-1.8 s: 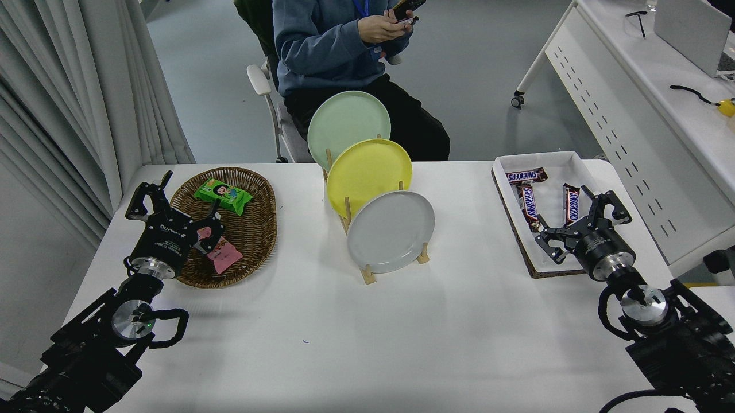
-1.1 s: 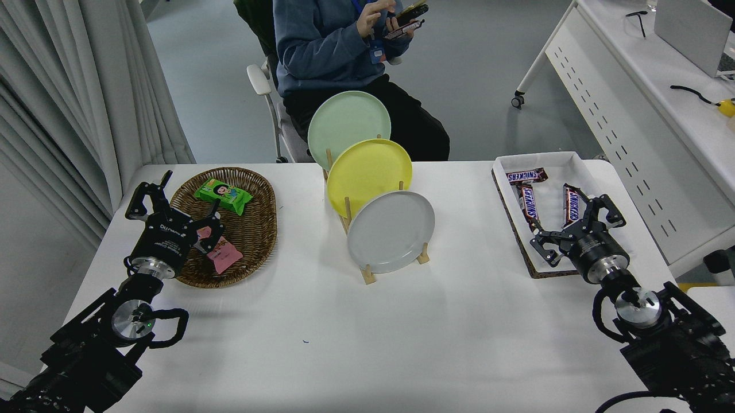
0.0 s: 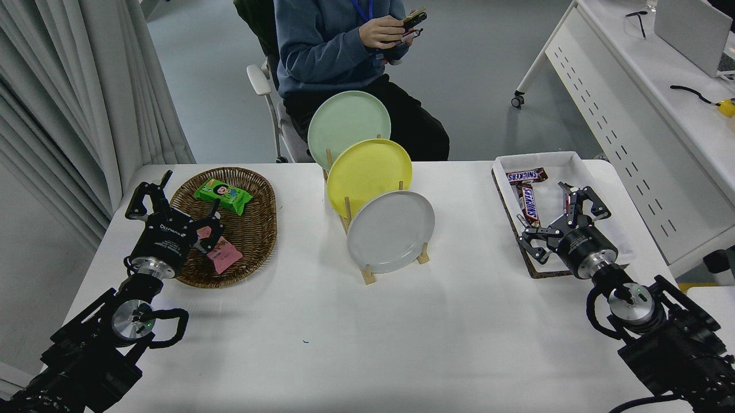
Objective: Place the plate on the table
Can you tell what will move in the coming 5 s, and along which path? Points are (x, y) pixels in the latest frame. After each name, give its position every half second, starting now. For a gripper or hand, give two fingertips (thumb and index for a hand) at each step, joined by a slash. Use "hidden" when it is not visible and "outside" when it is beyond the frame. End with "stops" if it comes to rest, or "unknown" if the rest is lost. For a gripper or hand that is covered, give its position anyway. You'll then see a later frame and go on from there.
Snickers bar: (407, 36) (408, 37) (409, 39) (410, 38) (405, 40) (402, 39) (400, 44) (394, 72) (385, 73) (378, 29) (388, 39)
black smartphone: (410, 21) (412, 22) (413, 23) (413, 23) (408, 25) (405, 24) (403, 30) (398, 56) (395, 78) hidden hidden
left hand: (395, 18)/(405, 30) (390, 21)/(401, 22) (390, 22)/(404, 17) (392, 22)/(408, 27) (391, 26)/(406, 38) (390, 25)/(401, 30) (390, 26)/(400, 37) (388, 61)/(400, 77) (384, 73)/(395, 83) (383, 32)/(389, 33) (387, 38)/(400, 40)
right hand: (401, 26)/(416, 33) (398, 27)/(417, 34) (397, 28)/(419, 34) (398, 28)/(419, 34) (396, 31)/(413, 37) (396, 33)/(410, 37) (396, 36)/(409, 41) (396, 51)/(407, 59) (395, 43)/(403, 54) (394, 3)/(397, 14) outside
robot's right gripper: (563, 187)/(524, 216) (554, 194)/(519, 225) (542, 185)/(515, 222) (526, 186)/(521, 230) (505, 189)/(501, 235) (462, 187)/(454, 234) (421, 169)/(415, 218) (408, 148)/(407, 198) (409, 161)/(410, 209) (406, 157)/(408, 205) (402, 154)/(405, 202)

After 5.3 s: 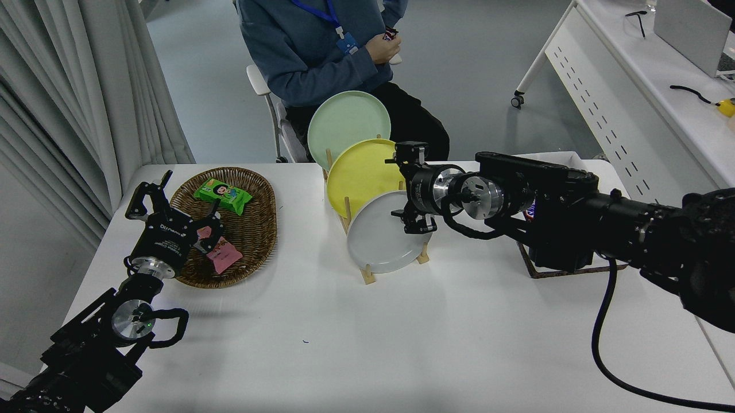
Snickers bar: (388, 37) (388, 33) (392, 33) (388, 31) (367, 40) (349, 61) hidden hidden hidden hidden (415, 123)
left hand: (387, 36)/(400, 38) (387, 31)/(400, 33) (389, 33)/(402, 36) (385, 33)/(397, 34) (367, 43)/(375, 45) (349, 61)/(357, 66) (310, 92)/(313, 102) (295, 101)/(295, 111) outside outside (407, 122)/(410, 131)
right hand: outside outside outside outside outside outside outside outside (408, 75)/(405, 84) (391, 118)/(393, 127) (422, 115)/(429, 123)
robot's right gripper: (394, 158)/(397, 205) (397, 160)/(400, 197) (398, 163)/(399, 189) (396, 174)/(397, 194) (396, 177)/(396, 194) (397, 178)/(397, 194) (397, 179)/(396, 191) (397, 182)/(397, 191) (398, 185)/(398, 191) (398, 186)/(398, 186) (404, 167)/(404, 167)

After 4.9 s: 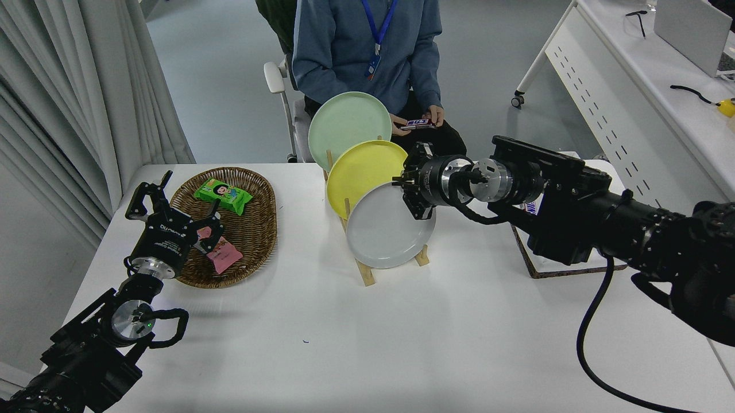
grey plate: (390, 226) (398, 189) (374, 165) (354, 199) (341, 245) (328, 285) (342, 309) (345, 325) (344, 340) (345, 347) (348, 349)
Snickers bar: (418, 123) (401, 122) hidden hidden (405, 117) (404, 113) (406, 116) (405, 116) (401, 122) stops
right hand: (426, 116)/(433, 124) (405, 114)/(414, 118) outside outside (414, 109)/(420, 116) (413, 105)/(417, 118) (412, 107)/(417, 117) (414, 110)/(421, 116) (411, 112)/(413, 122) stops
robot's right gripper: (401, 175)/(401, 175) (407, 126)/(407, 126) (398, 113)/(398, 113) (386, 151)/(386, 151) (369, 203)/(369, 203) (359, 250)/(359, 250) (383, 274)/(383, 274) (386, 292)/(386, 292) (384, 310)/(384, 310) (385, 318)/(385, 318) (389, 320)/(389, 320)

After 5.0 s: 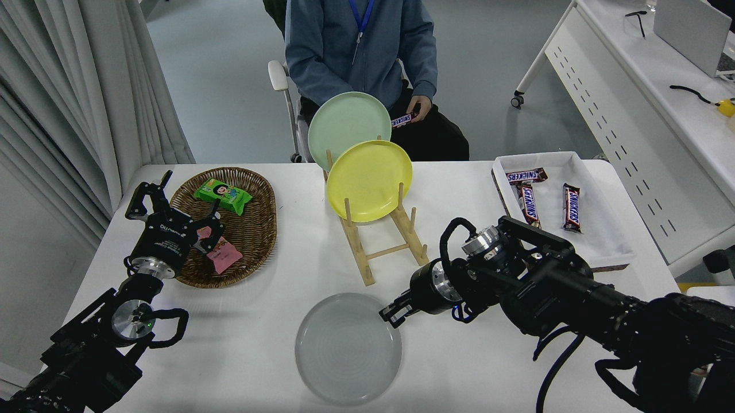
Snickers bar: (400, 120) (400, 122) (399, 122) (398, 121) (397, 120) (398, 121) (402, 120) (401, 107) (394, 51) (413, 51) (436, 84)
right hand: (409, 111)/(412, 122) (408, 111)/(412, 124) (407, 111)/(411, 121) (407, 111)/(410, 120) (406, 111)/(409, 121) (408, 111)/(411, 120) (413, 111)/(418, 121) (412, 99)/(415, 105) (402, 54)/(397, 62) (407, 55)/(400, 62) (423, 70)/(416, 78)
robot's right gripper: (389, 320)/(389, 320) (394, 319)/(394, 319) (412, 303)/(382, 328) (414, 308)/(385, 335) (371, 289)/(354, 331) (305, 232)/(296, 287) (367, 123)/(349, 179) (465, 122)/(438, 170) (542, 130)/(499, 164) (565, 172)/(520, 198) (565, 184)/(520, 206)

